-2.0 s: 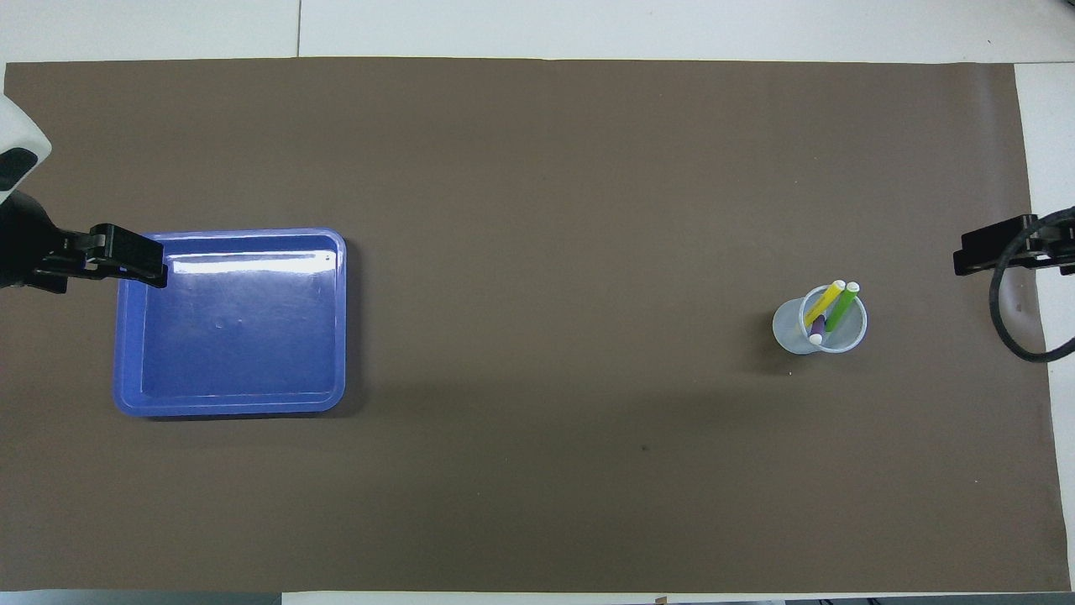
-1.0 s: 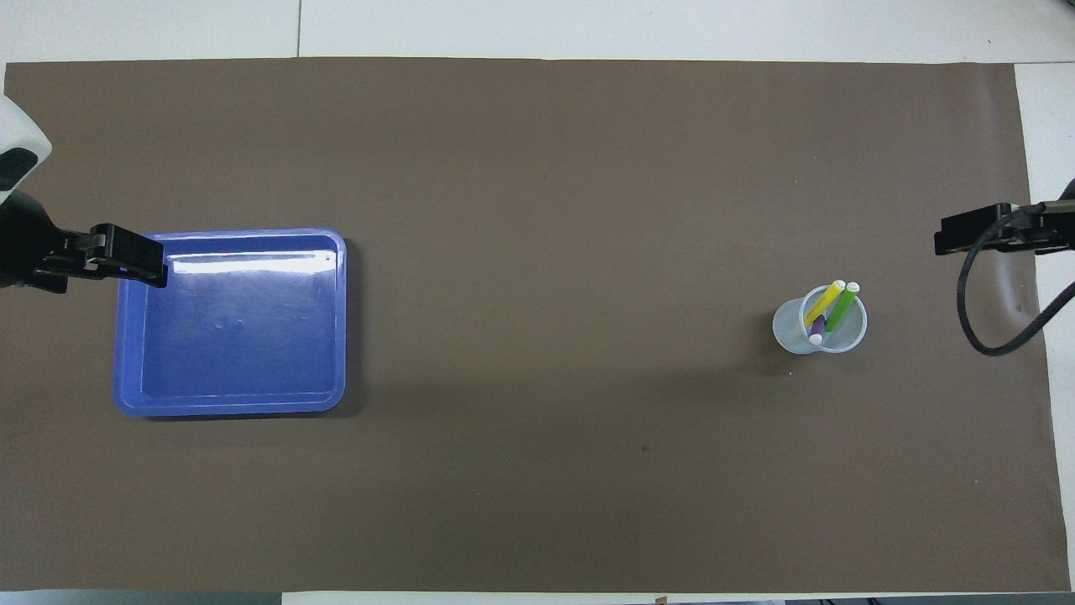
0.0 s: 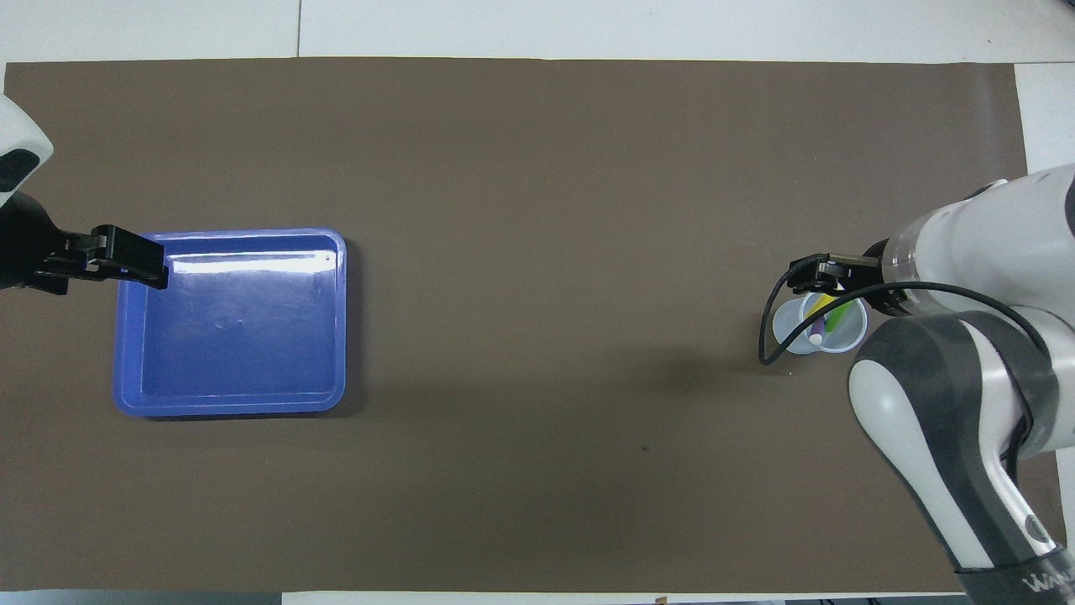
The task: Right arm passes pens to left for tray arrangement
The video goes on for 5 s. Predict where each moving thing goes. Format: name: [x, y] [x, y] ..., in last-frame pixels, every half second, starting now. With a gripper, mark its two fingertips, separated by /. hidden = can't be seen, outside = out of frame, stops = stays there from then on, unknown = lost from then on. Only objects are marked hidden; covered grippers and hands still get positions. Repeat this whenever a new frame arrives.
robot's right gripper: [873, 298]/[801, 285] [861, 323]/[801, 317] [852, 331]/[801, 329] [839, 334]/[789, 335] [838, 332]/[802, 333] [826, 332]/[815, 332] [839, 333]/[801, 335] [837, 334]/[804, 335] [837, 334]/[804, 336] [837, 336]/[804, 337] [827, 336]/[814, 337]

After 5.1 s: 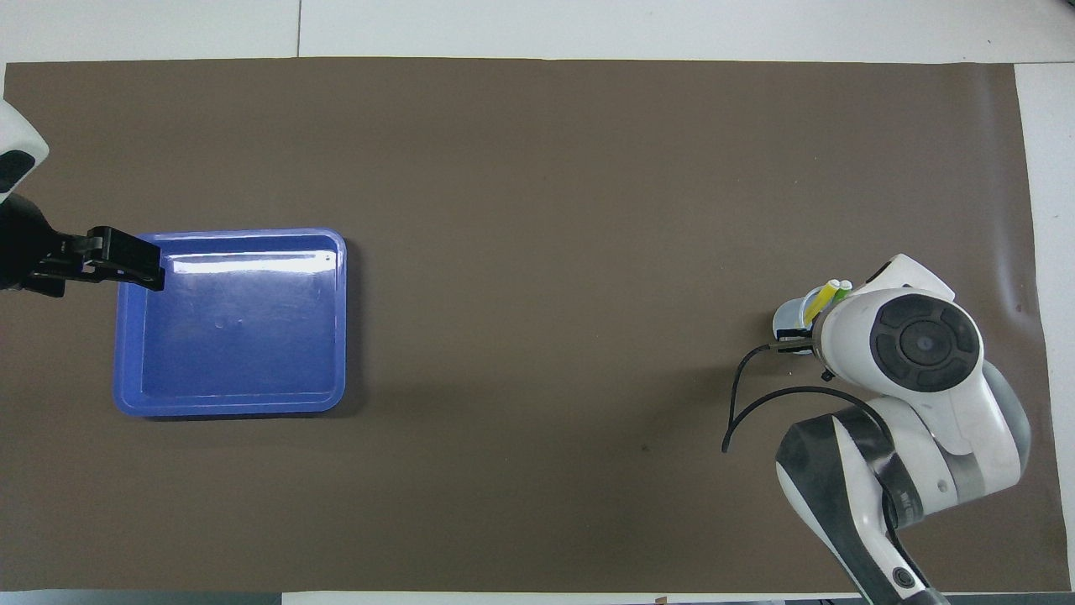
purple pen: hidden hidden [800, 311] [675, 289] [559, 307] [456, 333] [385, 354] [328, 303] [312, 323] stops
robot's left gripper: [152, 279]/[58, 285] [145, 278]/[51, 286] [138, 282]/[45, 291] [154, 266]/[77, 300] [190, 187]/[169, 268] [189, 173]/[196, 272] [224, 198]/[236, 304] [300, 288]/[308, 393] [299, 274]/[316, 373] [297, 282]/[311, 351] [304, 305]/[308, 327]
robot's right gripper: [827, 335]/[815, 336] [850, 331]/[836, 330] [833, 321]/[819, 318] [728, 301]/[720, 292] [595, 308]/[589, 295] [481, 375]/[471, 363] [422, 347]/[411, 334] [376, 315]/[366, 301] [359, 334]/[348, 320] stops

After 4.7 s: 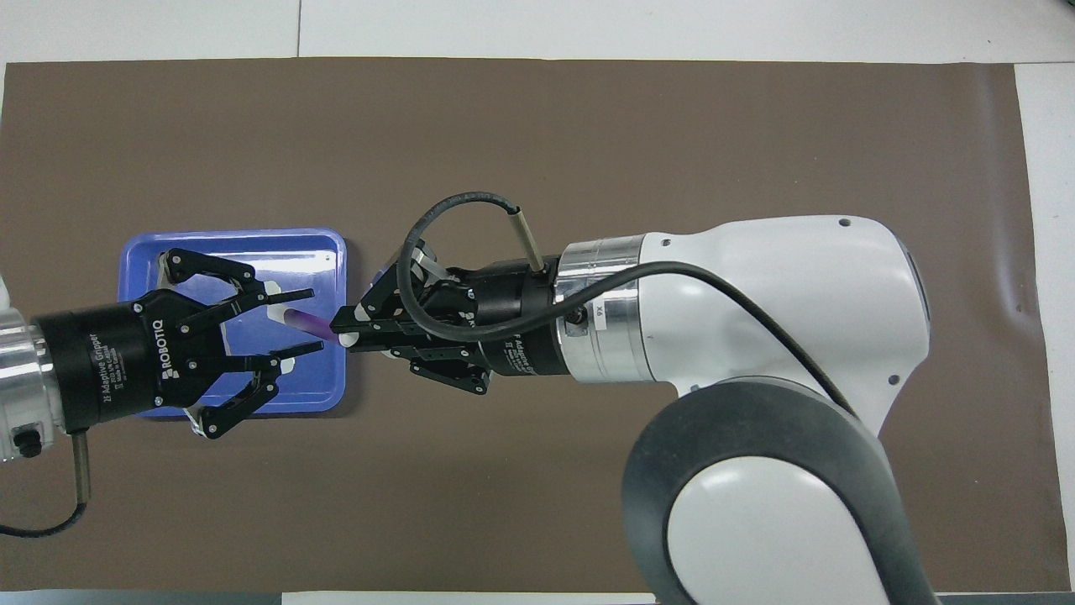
purple pen: [311, 324] [312, 324] [302, 316] [282, 306] [253, 313] [229, 322] [240, 315] [276, 303] [279, 300] [287, 299] [291, 299]
robot's left gripper: [302, 290]/[312, 342] [303, 306]/[307, 327] [301, 305]/[305, 325] [268, 289]/[272, 309] [243, 286]/[241, 301] [215, 294]/[205, 302] [254, 287]/[242, 290] [282, 285]/[270, 287] [283, 283]/[271, 285] [295, 280]/[257, 287] [295, 280]/[256, 286]
robot's right gripper: [358, 336]/[347, 322] [361, 330]/[350, 316] [402, 341]/[364, 301] [608, 314]/[540, 267] [742, 284]/[670, 249] [868, 255]/[796, 224] [908, 247]/[841, 213] [872, 268]/[829, 219] [857, 299]/[828, 245] [852, 317]/[830, 260] [844, 325]/[828, 270]

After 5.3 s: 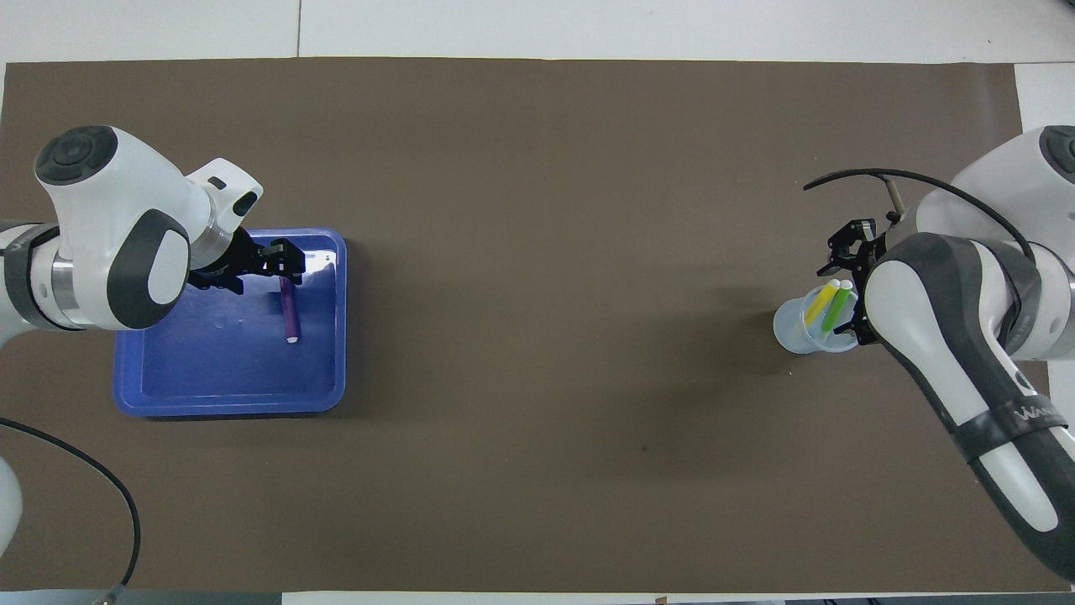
yellow pen: [820, 304] [820, 305] [833, 323] [838, 326] [840, 326] [843, 324] hidden hidden hidden hidden [847, 328]
robot's left gripper: [296, 277]/[243, 286] [268, 264]/[206, 284] [222, 240]/[165, 288] [200, 217]/[162, 289] [151, 199]/[136, 286] [140, 199]/[141, 290] [143, 201]/[144, 292] [146, 204]/[147, 294] stops
robot's right gripper: [839, 328]/[824, 275] [845, 327]/[832, 282] [834, 321]/[827, 295] [841, 322]/[834, 294] [862, 309]/[850, 278] [864, 308]/[832, 284] [870, 298]/[810, 293] [863, 288]/[815, 291] [856, 283]/[817, 288] [845, 286]/[831, 288] [853, 279]/[840, 281]

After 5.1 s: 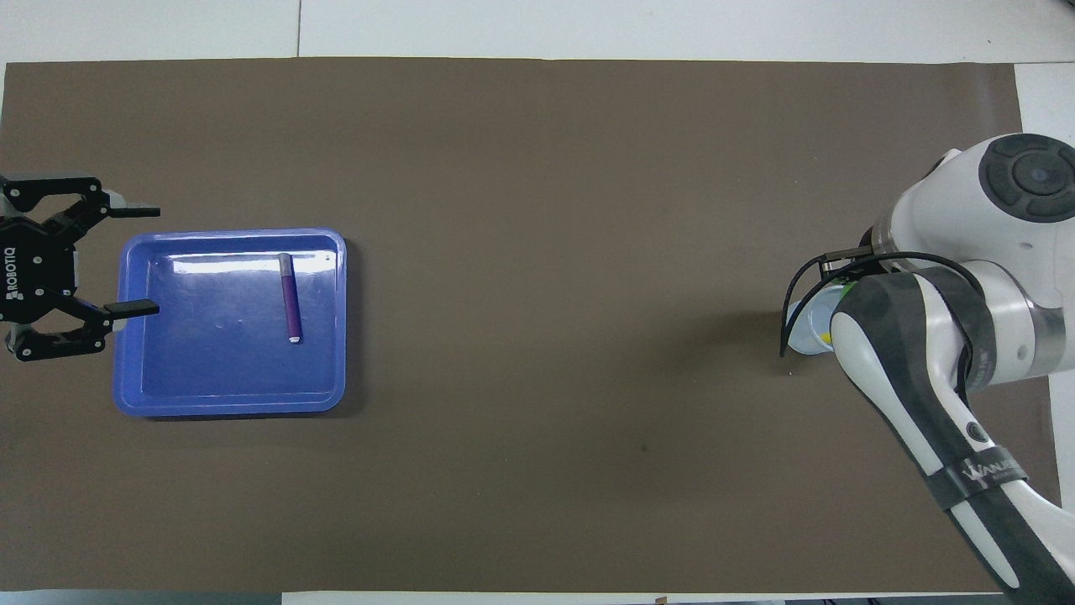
green pen: [843, 296] [857, 292] [788, 283] [640, 254] [533, 246] [445, 269] [386, 290] [362, 290] [356, 299] stops
robot's left gripper: [149, 211]/[149, 300] [149, 211]/[149, 300] [149, 211]/[149, 300] [144, 204]/[151, 296] [192, 191]/[214, 286] [249, 202]/[282, 300] [298, 227]/[327, 326] [316, 264]/[341, 360] [320, 268]/[344, 360] [340, 277]/[360, 355] [343, 285]/[358, 344]
robot's right gripper: [857, 276]/[844, 278] [903, 255]/[887, 256] [833, 266]/[820, 260] [671, 243]/[665, 228] [552, 255]/[549, 237] [479, 295]/[478, 276] [442, 296]/[441, 277] [426, 298]/[425, 279] [415, 308]/[413, 289] stops

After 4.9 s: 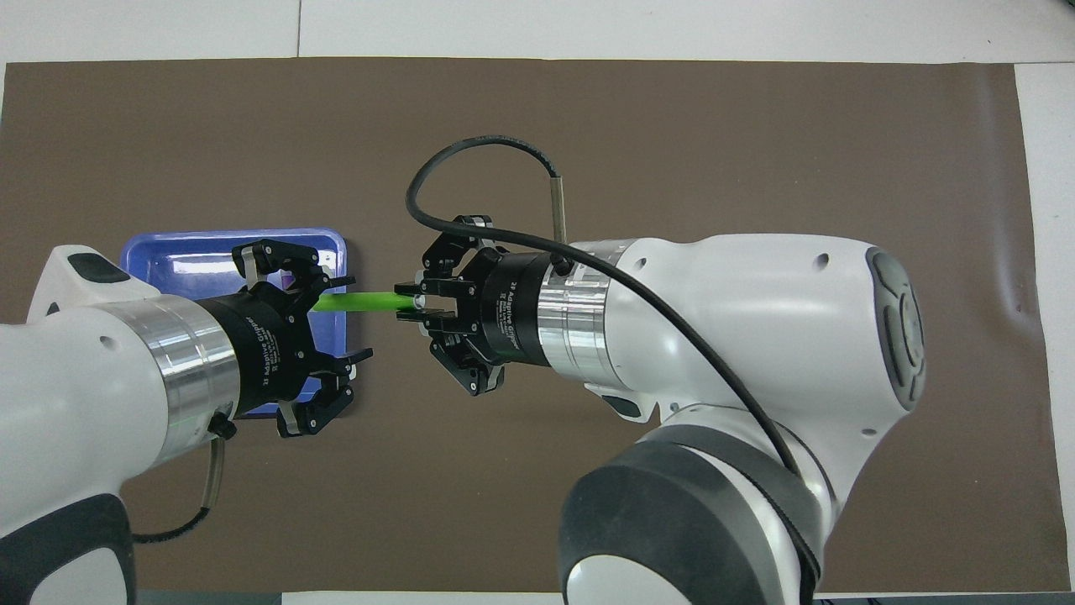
green pen: [354, 302] [354, 304] [354, 307] [345, 301] [216, 263] [175, 298] [180, 322] [212, 321] [225, 321] [230, 328] [232, 328]
robot's left gripper: [342, 283]/[359, 347] [343, 295]/[349, 318] [342, 296]/[347, 316] [322, 286]/[328, 306] [207, 251]/[210, 270] [165, 271]/[159, 285] [176, 313]/[165, 319] [218, 312]/[207, 315] [230, 317]/[219, 319] [241, 320]/[210, 326] [248, 315]/[191, 326]
robot's right gripper: [412, 309]/[410, 291] [410, 312]/[408, 294] [410, 311]/[408, 291] [470, 331]/[449, 244] [638, 307]/[593, 235] [789, 297]/[723, 259] [902, 278]/[832, 259] [887, 292]/[824, 275] [875, 298]/[819, 284] [862, 293]/[827, 285] [850, 292]/[839, 289]

